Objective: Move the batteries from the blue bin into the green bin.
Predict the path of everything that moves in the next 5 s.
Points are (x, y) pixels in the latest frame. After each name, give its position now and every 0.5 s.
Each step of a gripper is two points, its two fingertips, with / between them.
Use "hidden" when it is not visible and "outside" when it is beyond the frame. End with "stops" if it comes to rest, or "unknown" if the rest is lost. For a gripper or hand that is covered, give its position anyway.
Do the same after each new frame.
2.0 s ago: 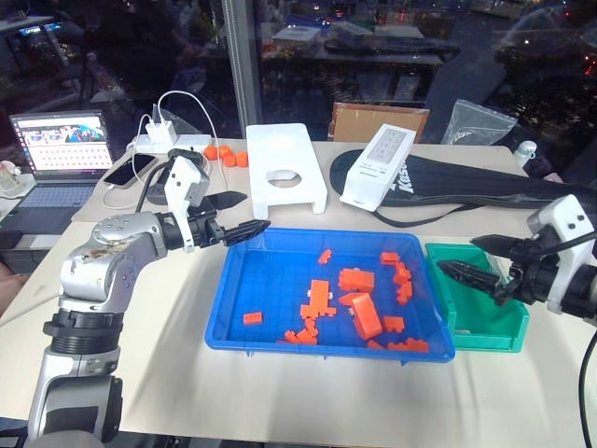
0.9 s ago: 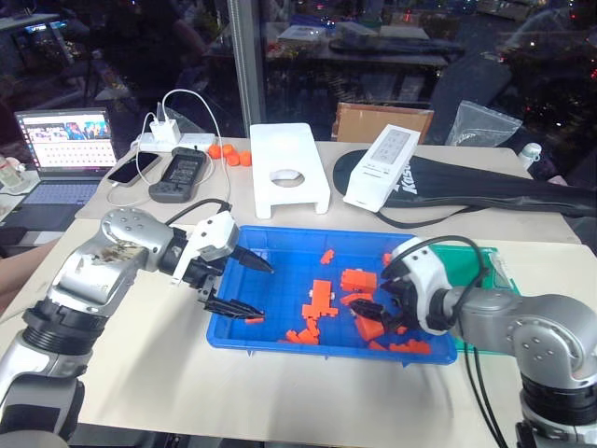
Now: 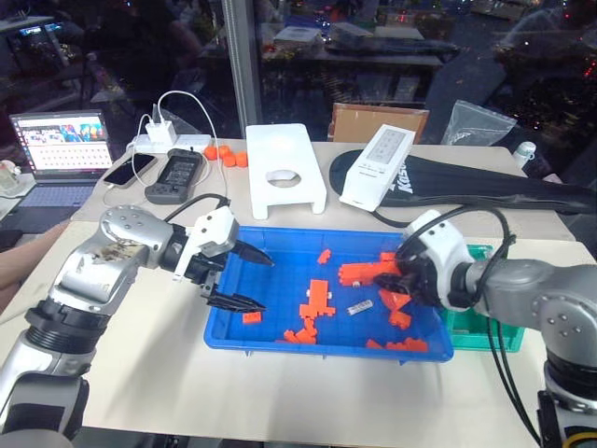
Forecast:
silver battery: (361, 307) (361, 307) (363, 307) (363, 307) (396, 272) (451, 274) (459, 302) hidden hidden (462, 310) (462, 310)
large orange L-shaped block: (388, 284) (388, 269) (376, 266) stops
orange rectangular block: (355, 273) (358, 273) (352, 274) (352, 274) (354, 274) (354, 274) (353, 274) (354, 274) (364, 269) (392, 249) (403, 268)
small orange stepped block: hidden hidden (402, 273) hidden (408, 272) (406, 271) (405, 271) (407, 272) hidden (407, 276) (402, 292)
left gripper: (266, 308)/(274, 264) (265, 311)/(272, 268) (271, 307)/(276, 264) (271, 309)/(276, 266) (272, 307)/(277, 265) (278, 306)/(285, 264) (278, 306)/(285, 265) (277, 310)/(284, 268) (277, 314)/(281, 272) (280, 313)/(284, 270) (284, 305)/(287, 264)
right gripper: (373, 279)/(392, 266) (378, 262)/(399, 252) (354, 289)/(378, 259) (352, 313)/(368, 289) (388, 277)/(397, 264) (444, 273)/(453, 266) (424, 282)/(443, 265) (346, 286)/(362, 262) (346, 280)/(355, 259) (371, 253)/(381, 232) (363, 268)/(379, 240)

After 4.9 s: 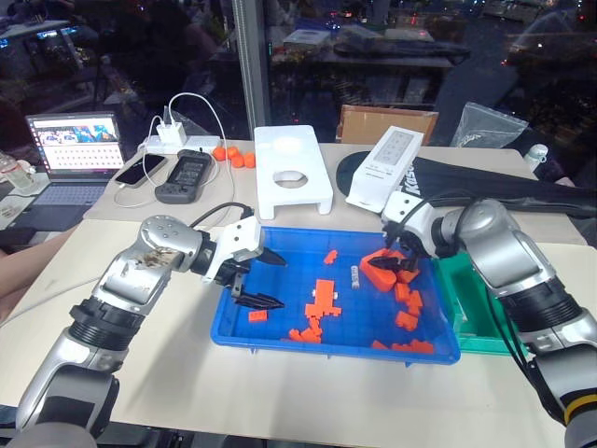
silver battery: (462, 310) (462, 310) (462, 310) (462, 310) (465, 313) (459, 309) (450, 304) (450, 305) (456, 308) (460, 311) hidden
silver battery: (354, 276) (354, 276) (354, 276) (354, 276) (386, 247) (451, 258) (470, 285) (460, 293) hidden hidden hidden
large orange L-shaped block: (378, 270) (377, 270) (380, 271) (388, 277) (388, 277) (381, 273) (373, 271) (374, 271) (379, 273) stops
orange rectangular block: (403, 266) (402, 273) (402, 275) (409, 277) (413, 278) (408, 275) (400, 273) (400, 273) (406, 276) stops
small orange stepped block: (402, 291) (402, 297) (399, 297) (398, 301) (403, 303) (398, 301) (390, 298) (390, 298) (395, 300) stops
left gripper: (285, 305)/(287, 264) (283, 303)/(285, 262) (283, 303)/(285, 261) (278, 303)/(279, 261) (284, 301)/(285, 259) (300, 291)/(301, 247) (299, 273)/(296, 230) (271, 275)/(265, 236) (254, 289)/(251, 248) (253, 295)/(249, 255) (263, 291)/(260, 251)
right gripper: (368, 262)/(384, 237) (345, 290)/(357, 254) (348, 289)/(354, 260) (352, 287)/(355, 266) (381, 260)/(388, 236) (443, 270)/(456, 246) (458, 267)/(478, 236) (384, 268)/(392, 229) (332, 289)/(326, 246) (324, 290)/(316, 250) (326, 301)/(327, 264)

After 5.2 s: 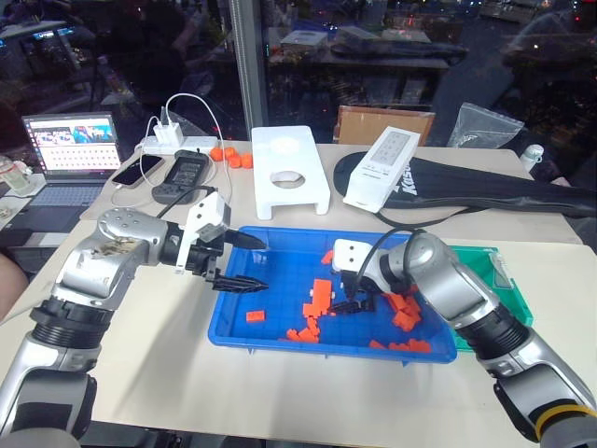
silver battery: (323, 294) (323, 294) (322, 295) (322, 297) (322, 297) (322, 297) (322, 297) (323, 297) (338, 289) (429, 261) (458, 282)
orange T-shaped block: (321, 300) (321, 300) (323, 300) (325, 298) (333, 292) (341, 285) (345, 284) (344, 284) hidden (347, 284) (342, 283)
left gripper: (269, 287)/(267, 246) (267, 290)/(265, 250) (265, 292)/(264, 252) (265, 293)/(263, 253) (264, 292)/(262, 252) (263, 291)/(261, 251) (263, 291)/(261, 251) (263, 292)/(261, 252) (267, 290)/(266, 250) (299, 262)/(297, 220) (313, 246)/(311, 205)
right gripper: (327, 309)/(333, 273) (324, 308)/(333, 278) (325, 316)/(335, 292) (326, 313)/(336, 290) (329, 307)/(336, 276) (332, 301)/(336, 261) (325, 306)/(329, 270) (321, 308)/(327, 287) (334, 293)/(338, 283) (425, 267)/(431, 257) (456, 282)/(475, 264)

